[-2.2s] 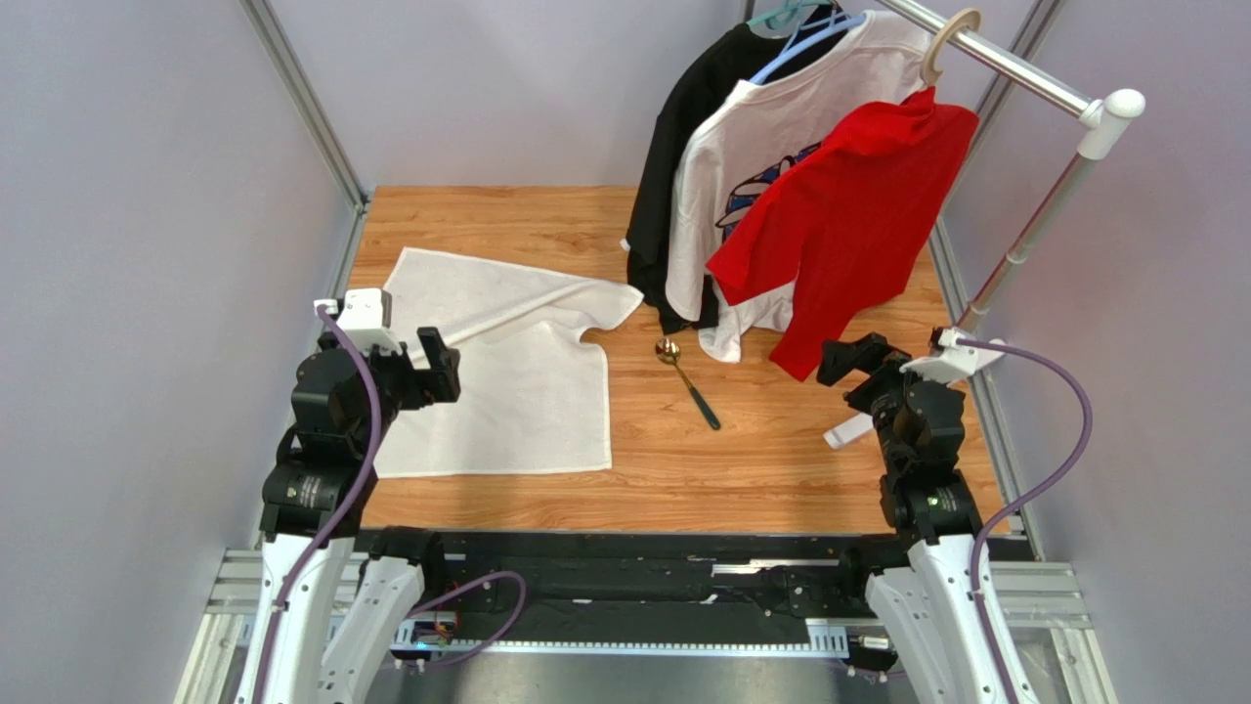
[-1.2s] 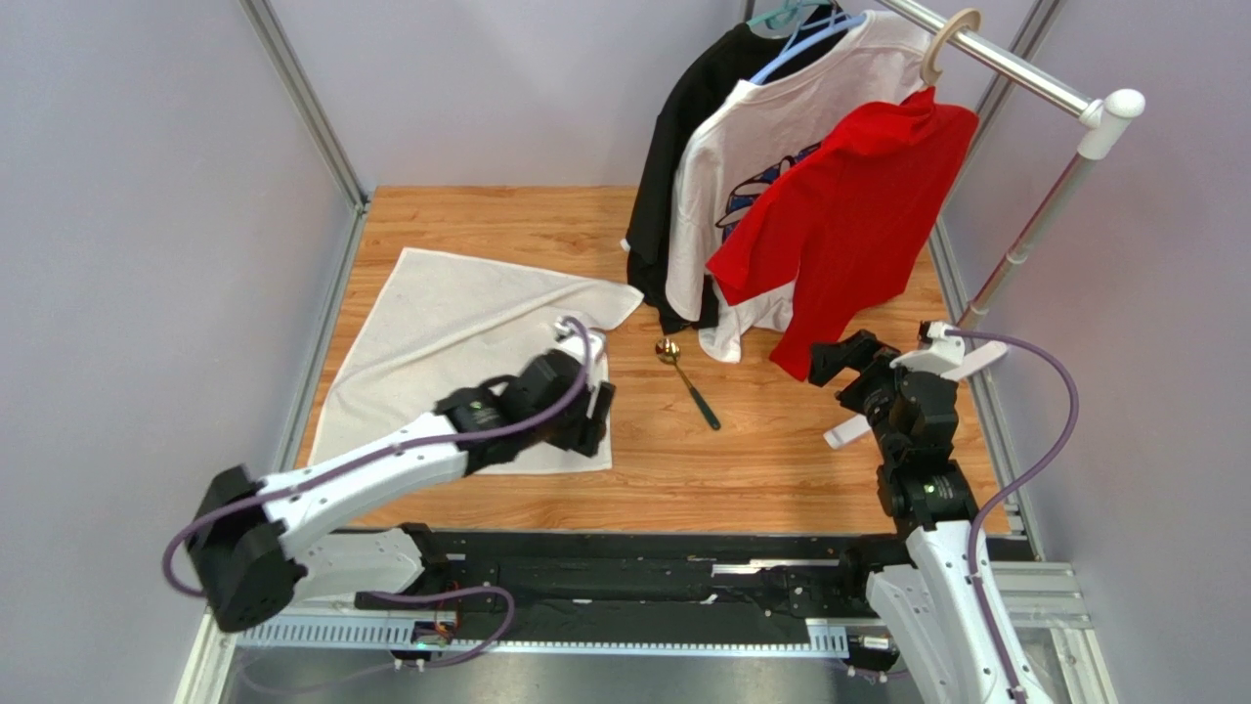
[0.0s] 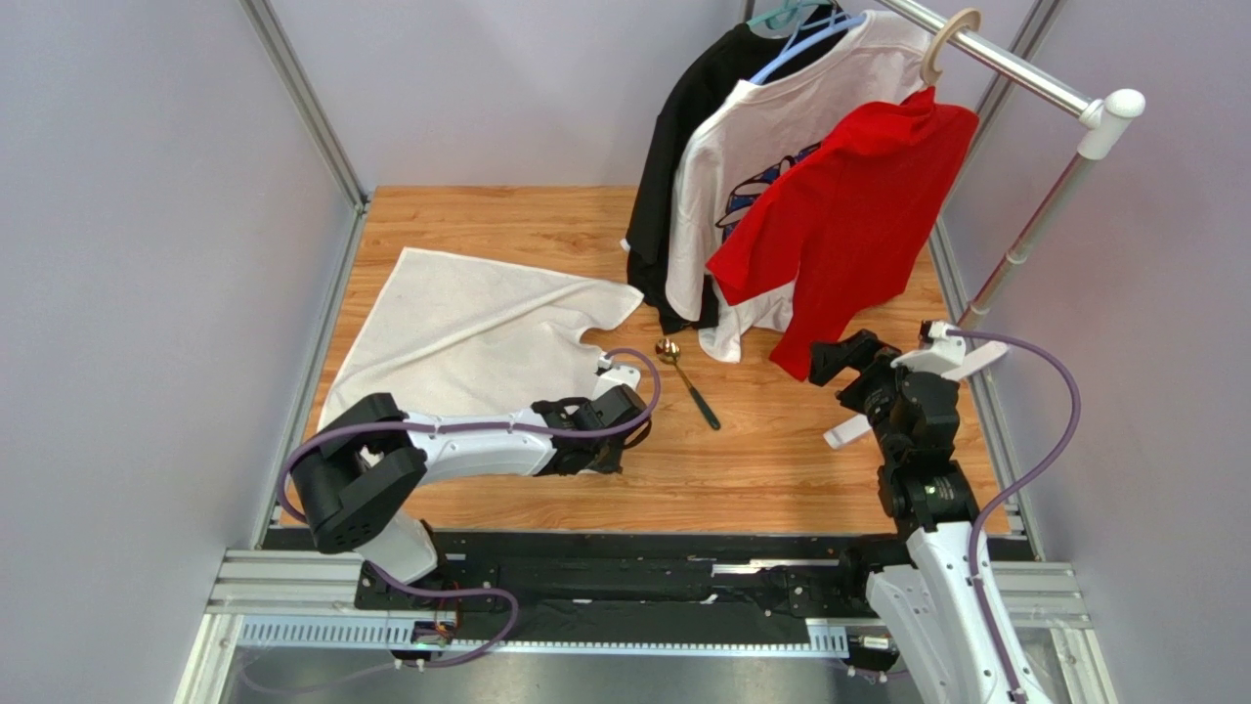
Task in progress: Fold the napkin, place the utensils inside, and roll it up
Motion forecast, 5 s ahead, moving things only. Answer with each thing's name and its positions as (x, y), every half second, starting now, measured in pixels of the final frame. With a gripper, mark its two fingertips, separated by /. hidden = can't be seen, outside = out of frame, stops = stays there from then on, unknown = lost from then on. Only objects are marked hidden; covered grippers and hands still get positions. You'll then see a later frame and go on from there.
robot's left gripper: (608, 454)/(611, 455) (599, 486)/(599, 486) (574, 497)/(596, 503) (525, 290)/(573, 287) (496, 250)/(532, 243) (501, 272)/(535, 264) (481, 279)/(513, 268) (469, 281)/(496, 266) (449, 283)/(474, 263) (446, 294)/(473, 275) (473, 288)/(502, 272)

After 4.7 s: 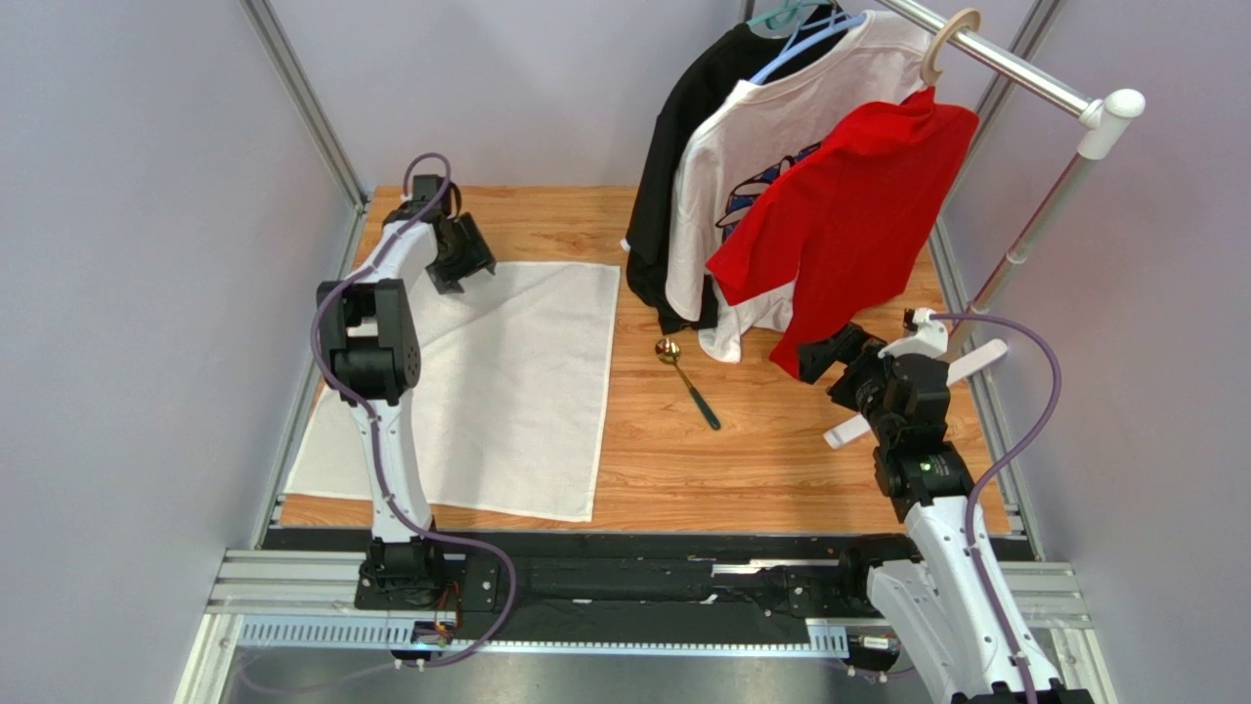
robot's left gripper: (463, 288)/(492, 271) (469, 285)/(498, 269) (469, 279)/(499, 264) (527, 253)/(563, 256) (564, 396)/(590, 410) (576, 463)/(602, 476) (580, 493)/(606, 507) (583, 507)/(605, 518) (581, 512)/(604, 524) (585, 512)/(602, 521) (591, 513)/(601, 518)

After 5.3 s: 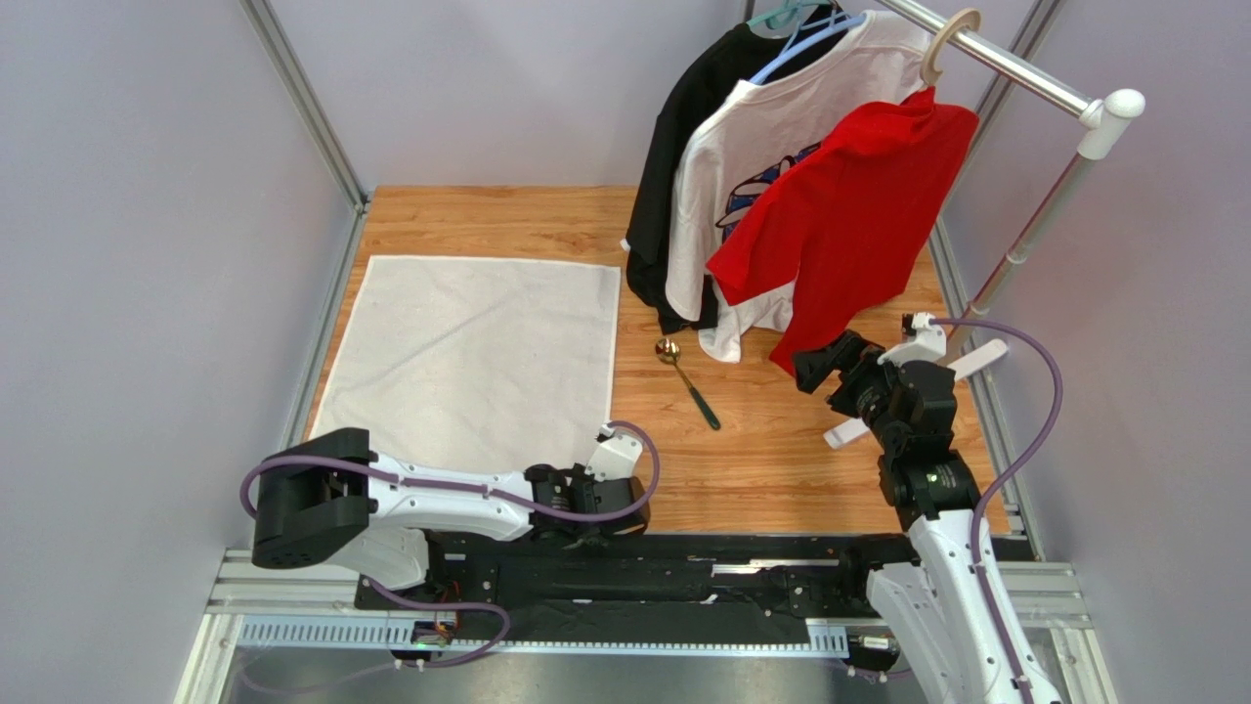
white cloth napkin: (467, 385) (475, 389) (498, 402) (496, 400) (481, 393) (467, 386) (456, 379) (450, 375) (446, 373) (441, 370) (435, 365)
robot's left gripper: (596, 513)/(599, 515) (612, 511)/(612, 511) (658, 518)/(658, 518) (619, 464)/(619, 464) (531, 402)/(531, 402) (473, 352)/(473, 352) (445, 324)/(445, 324) (425, 308)/(425, 308) (404, 305)/(404, 305) (394, 301)/(394, 301) (383, 300)/(383, 300)
robot's right gripper: (795, 355)/(839, 372) (797, 355)/(842, 372) (798, 354)/(843, 372) (799, 354)/(844, 372) (799, 354)/(844, 372) (799, 343)/(845, 361) (800, 317)/(846, 336) (805, 311)/(853, 331) (806, 311)/(854, 332) (818, 309)/(870, 331) (827, 320)/(881, 341)

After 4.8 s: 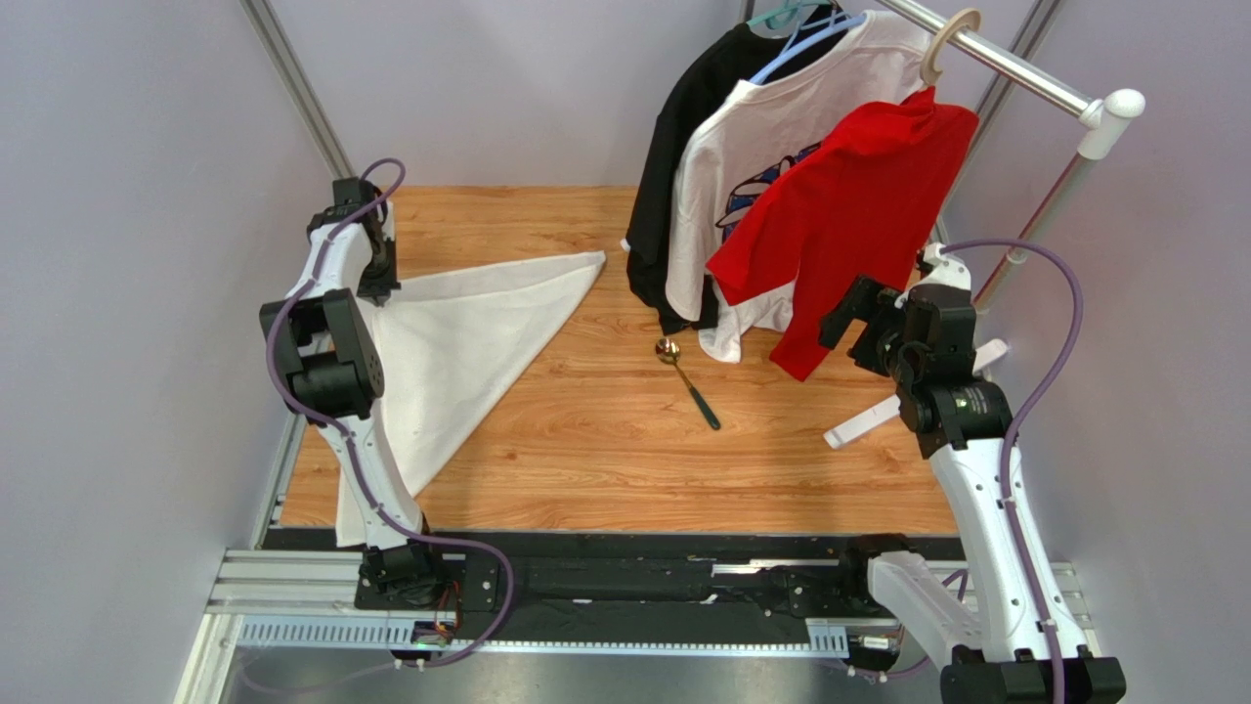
robot's left gripper: (382, 302)/(382, 302) (375, 289)/(375, 289) (358, 281)/(358, 281) (360, 287)/(360, 287) (347, 294)/(347, 294) (344, 280)/(344, 280) (345, 285)/(345, 285) (340, 286)/(340, 286) (326, 286)/(362, 274) (375, 274)/(413, 259) (402, 316)/(442, 302)
robot's right gripper: (825, 321)/(880, 342) (828, 322)/(883, 343) (826, 324)/(881, 345) (824, 325)/(878, 346) (818, 327)/(871, 347) (815, 326)/(867, 346) (814, 326)/(866, 346) (807, 333)/(858, 352) (776, 340)/(826, 354) (602, 390)/(646, 389) (513, 385)/(544, 393)

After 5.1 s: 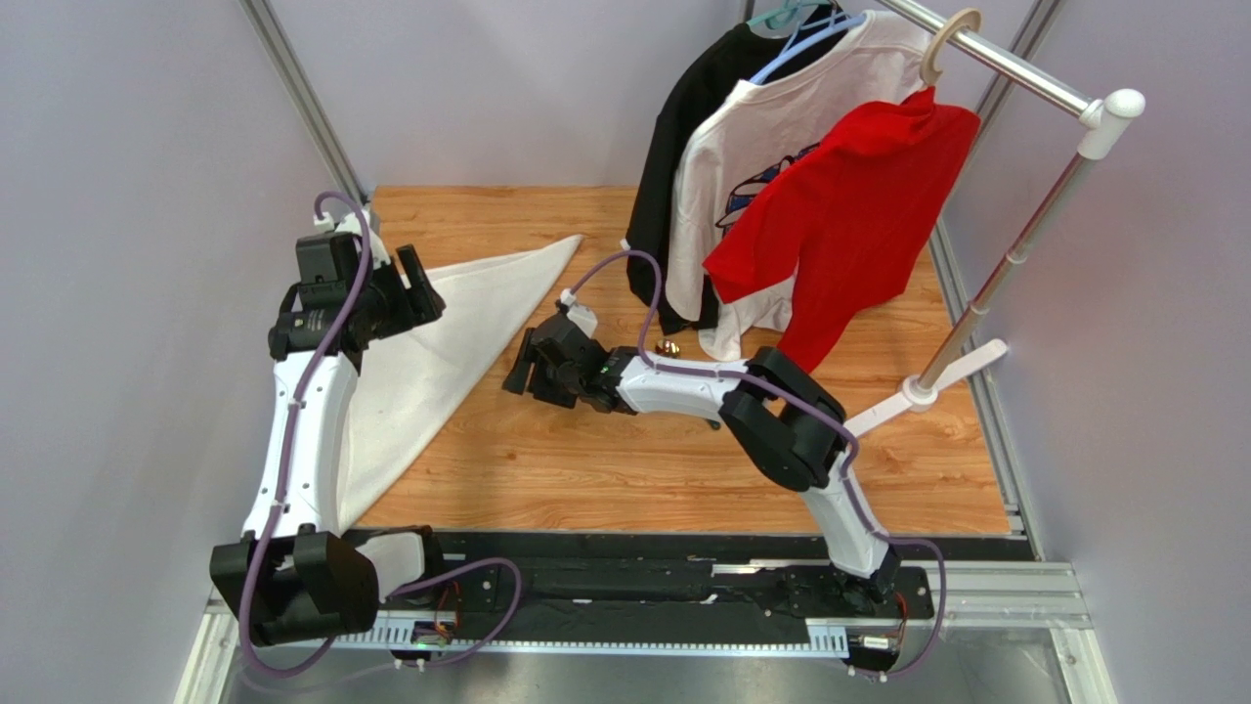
white cloth napkin: (422, 354) (422, 354) (422, 354) (430, 354) (493, 358) (543, 363) stops
red shirt on a hanger: (852, 219) (852, 219) (852, 219) (852, 219) (852, 219) (853, 219) (856, 219) (867, 223) (874, 224) stops
robot's left gripper: (402, 316)/(442, 302) (398, 311)/(439, 298) (398, 311)/(439, 298) (398, 311)/(438, 298) (404, 313)/(444, 300) (435, 322)/(472, 312) (437, 319)/(467, 309) (433, 327)/(458, 318) (451, 335)/(459, 332) (457, 331)/(457, 331) (448, 318)/(448, 318)
robot's right gripper: (507, 383)/(537, 391) (479, 367)/(499, 378) (475, 362)/(487, 369) (489, 365)/(489, 365) (573, 352)/(573, 352) (621, 345)/(621, 345) (606, 344)/(642, 346) (624, 370)/(660, 371) (634, 374)/(670, 376) (647, 380)/(683, 382) (650, 382)/(686, 385)

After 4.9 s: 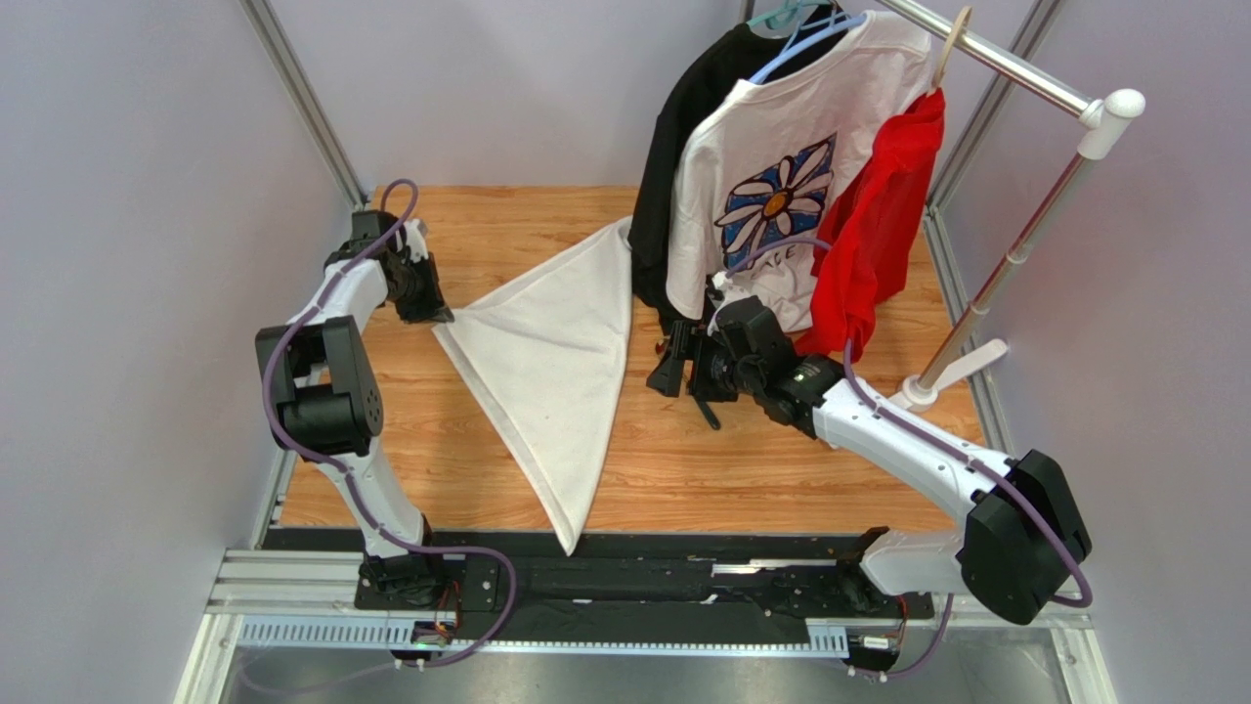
white cloth napkin: (547, 364) (538, 358) (534, 356) (524, 354) stops
robot's left gripper: (451, 317)/(451, 317) (437, 318)/(437, 318) (427, 305)/(427, 305) (412, 316)/(412, 316) (381, 330)/(411, 318) (376, 318)/(421, 295) (390, 324)/(432, 299) (399, 338)/(440, 314) (403, 336)/(443, 310) (498, 329)/(542, 312) (536, 395)/(576, 380)
robot's right gripper: (650, 381)/(686, 384) (651, 384)/(687, 387) (651, 389)/(687, 392) (651, 393)/(686, 396) (640, 398)/(676, 401) (585, 367)/(617, 372) (581, 358)/(592, 361) (587, 355)/(587, 355) (583, 345)/(603, 358) (584, 333)/(619, 337) (552, 296)/(584, 295)

